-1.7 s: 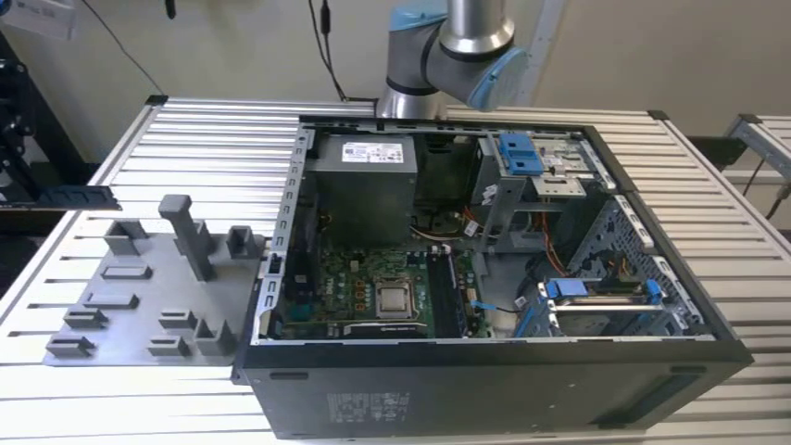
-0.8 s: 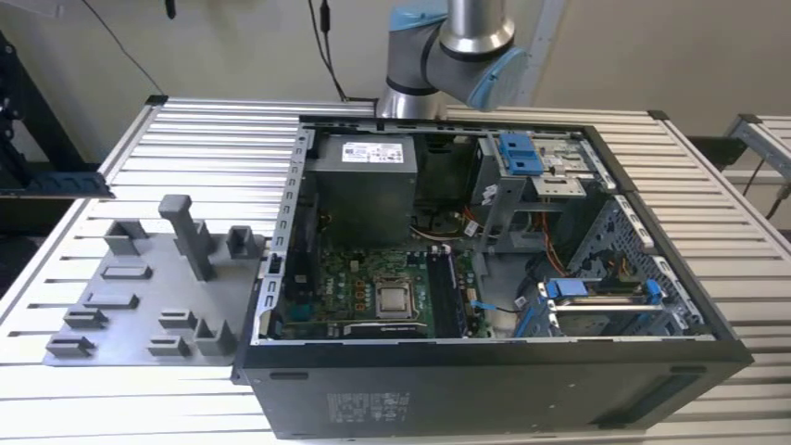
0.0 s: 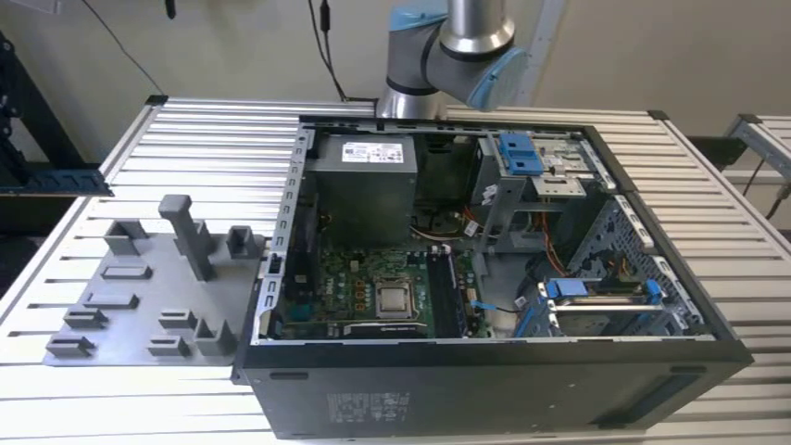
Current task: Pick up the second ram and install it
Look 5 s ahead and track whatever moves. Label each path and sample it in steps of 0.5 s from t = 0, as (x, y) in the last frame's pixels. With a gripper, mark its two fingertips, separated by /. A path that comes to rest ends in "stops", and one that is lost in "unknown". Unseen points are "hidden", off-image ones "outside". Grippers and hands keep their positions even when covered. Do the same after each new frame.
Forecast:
RAM stick: (25, 183) (31, 183) (39, 183) (50, 183) (61, 183) (72, 183) (84, 183) (96, 183) (107, 183) (118, 183) (129, 183)
gripper: (20, 178)/(17, 182) (26, 178)/(23, 182) (37, 178)/(34, 182) (49, 178)/(46, 182) (60, 179)/(57, 182) (72, 179)/(69, 182) (84, 179)/(81, 182) (96, 179)/(94, 182) (108, 179)/(106, 182) (120, 179)/(118, 182) (131, 179)/(130, 183)

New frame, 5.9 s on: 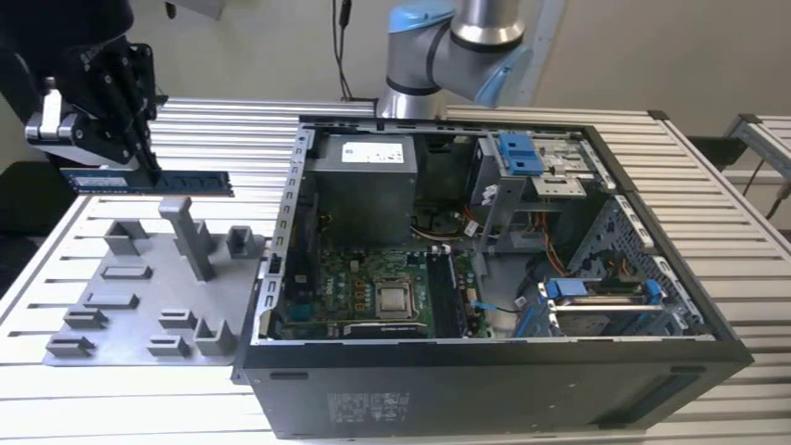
RAM stick: (148, 183) (159, 183) (170, 183) (180, 183) (191, 183) (202, 183) (212, 183) (224, 183) (236, 183) (248, 183) (259, 183)
gripper: (150, 179)/(148, 183) (161, 179)/(159, 183) (172, 180)/(170, 183) (182, 180)/(181, 183) (194, 180)/(192, 183) (204, 180)/(203, 183) (215, 180)/(214, 183) (227, 180)/(226, 183) (238, 180)/(237, 183) (249, 180)/(248, 183) (261, 180)/(260, 183)

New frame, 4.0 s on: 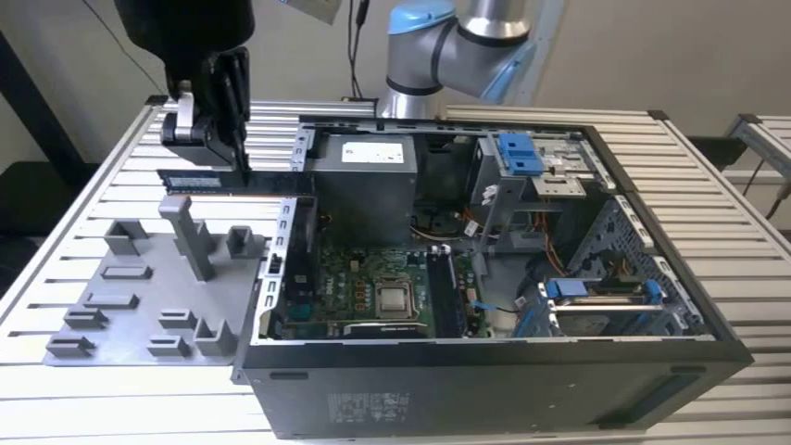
RAM stick: (236, 183) (248, 183) (259, 183) (274, 183) (289, 183) (304, 183) (320, 183) (336, 183) (352, 183) (365, 183) (386, 183)
gripper: (238, 180)/(237, 183) (249, 180)/(248, 183) (261, 180)/(260, 183) (273, 180)/(272, 184) (290, 180)/(290, 184) (306, 180)/(306, 184) (322, 181)/(321, 184) (337, 181)/(337, 184) (353, 181)/(352, 184) (368, 181)/(368, 184) (386, 181)/(386, 184)

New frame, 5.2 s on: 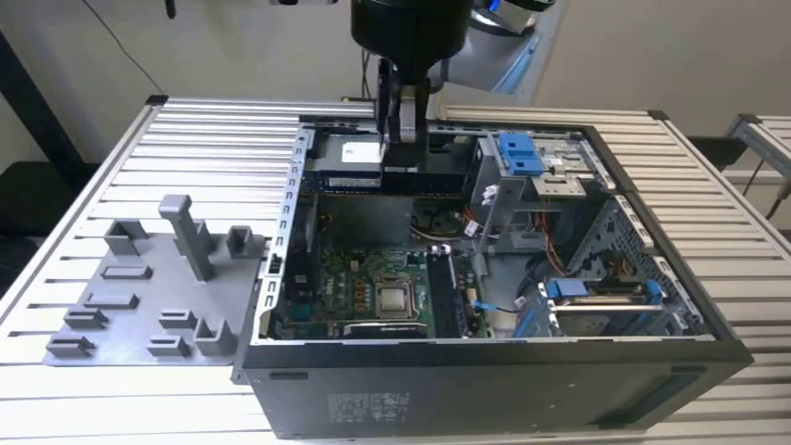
RAM stick: (394, 183) (412, 184) (431, 184) (449, 184) (466, 184) (483, 184) (483, 182) (482, 178) (480, 171) (478, 165) (477, 159)
gripper: (393, 181)/(393, 184) (411, 181)/(411, 184) (429, 181)/(429, 185) (447, 182)/(448, 185) (464, 182)/(465, 185) (479, 182)/(479, 185) (479, 181)/(480, 184) (477, 175)/(478, 178) (475, 168)/(476, 171) (473, 162)/(474, 165) (472, 156)/(473, 159)

